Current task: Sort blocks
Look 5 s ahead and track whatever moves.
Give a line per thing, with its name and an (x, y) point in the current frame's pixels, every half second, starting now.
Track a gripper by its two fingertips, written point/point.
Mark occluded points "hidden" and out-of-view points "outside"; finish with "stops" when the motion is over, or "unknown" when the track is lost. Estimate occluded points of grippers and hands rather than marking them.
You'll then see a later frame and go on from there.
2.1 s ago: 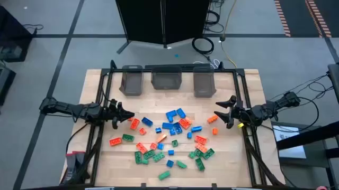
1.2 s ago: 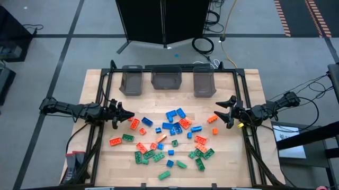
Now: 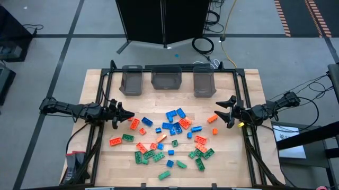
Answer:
robot's left gripper: (134, 115)/(134, 116) (134, 113)/(134, 113) (133, 107)/(133, 108) (132, 103)/(132, 103) stops
robot's right gripper: (214, 111)/(215, 103) (240, 91)/(234, 87) (217, 102)/(220, 92) (220, 121)/(220, 111) (215, 125)/(213, 115) (204, 121)/(206, 113) (209, 117)/(213, 110) (209, 117)/(214, 110) (210, 114)/(218, 114) (210, 116)/(218, 118) (209, 118)/(217, 123)

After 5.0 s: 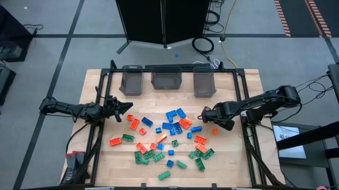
robot's right gripper: (209, 118)/(217, 123) (207, 114)/(213, 119) (209, 116)/(213, 119) (196, 102)/(198, 103) (204, 77)/(206, 77) (201, 80)/(208, 77) (189, 112)/(191, 103) (195, 126)/(196, 117) (197, 131)/(197, 122) (196, 130)/(196, 126) (183, 104)/(184, 102)

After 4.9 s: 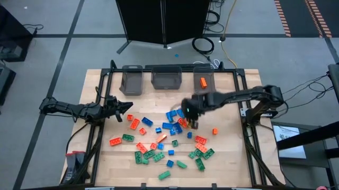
long green brick: (128, 138) (128, 138) (128, 138) (128, 138) (128, 138) (128, 138) (128, 138) (128, 138) (128, 138) (124, 135) (109, 131)
long orange brick: (115, 141) (115, 141) (115, 141) (115, 141) (115, 141) (115, 141) (115, 141) (115, 141) (115, 141) (114, 148) (108, 179)
small orange brick: (142, 131) (142, 131) (142, 131) (142, 131) (142, 131) hidden hidden hidden hidden hidden (154, 130)
robot's left gripper: (133, 104)/(133, 104) (133, 104)/(133, 104) (133, 104)/(133, 104) (131, 99)/(131, 100) (128, 95)/(128, 95) stops
robot's right gripper: (187, 114)/(188, 112) (167, 73)/(168, 71) (165, 78)/(169, 74) (155, 92)/(157, 84) (139, 117)/(139, 108) (130, 135)/(131, 126) (126, 138)/(128, 129) (129, 141)/(130, 132) (129, 141)/(130, 133) (130, 135)/(131, 131) (132, 132)/(133, 130)

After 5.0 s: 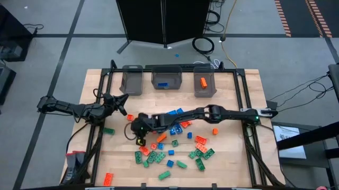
long green brick: (181, 164) (181, 164) (181, 164) (181, 164) (181, 164) (181, 164) hidden hidden (137, 80) (133, 81) (132, 82)
robot's left gripper: (128, 95)/(128, 96) (129, 96)/(129, 97) (129, 97)/(130, 97) (131, 99)/(131, 99) (131, 99)/(131, 99) (132, 101)/(132, 101) stops
robot's right gripper: (132, 132)/(133, 130) (172, 135)/(171, 129) (186, 130)/(187, 120) (190, 154)/(193, 146) (177, 171)/(179, 163) (178, 167)/(182, 160) (182, 164)/(185, 161) (168, 142)/(170, 138) (139, 81)/(142, 78) (127, 82)/(129, 79) (131, 77)/(133, 75)

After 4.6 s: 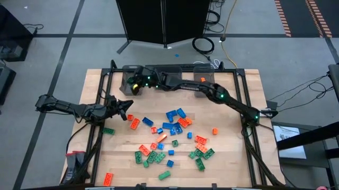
long green brick: (131, 81) (132, 82) (133, 84) (133, 87) stops
robot's right gripper: (129, 79)/(131, 77) (131, 78)/(133, 76) (130, 82)/(132, 80) (129, 81)/(134, 77) (155, 99)/(156, 93) (189, 139)/(192, 131) (195, 167)/(201, 163) (196, 167)/(205, 161) (195, 163)/(204, 158) (197, 163)/(203, 160) (189, 161)/(192, 159)

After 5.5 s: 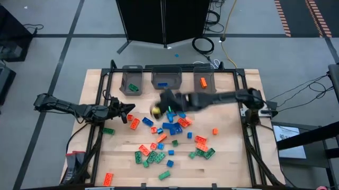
long green brick: (133, 88) (133, 88) (133, 88) (132, 87) (129, 84) stops
long orange brick: (201, 140) (201, 140) (201, 140) (201, 140) (201, 140) (201, 140) (201, 140) (201, 140) (201, 140) (197, 136) (194, 135)
long orange brick: (202, 147) (202, 147) (202, 147) (202, 147) (202, 147) (202, 147) (202, 147) (202, 147) (202, 147) (192, 142) (187, 139)
long green brick: (200, 153) (200, 153) (200, 153) (200, 153) (200, 153) (200, 153) hidden hidden hidden (188, 146) (186, 146)
robot's right gripper: (156, 104)/(159, 102) (131, 79)/(133, 78) (134, 80)/(136, 78) (133, 79)/(136, 77) (131, 82)/(135, 79) (178, 117)/(179, 111) (199, 144)/(205, 140) (208, 149)/(215, 149) (209, 150)/(216, 150) (202, 148)/(209, 148) (199, 144)/(205, 144)

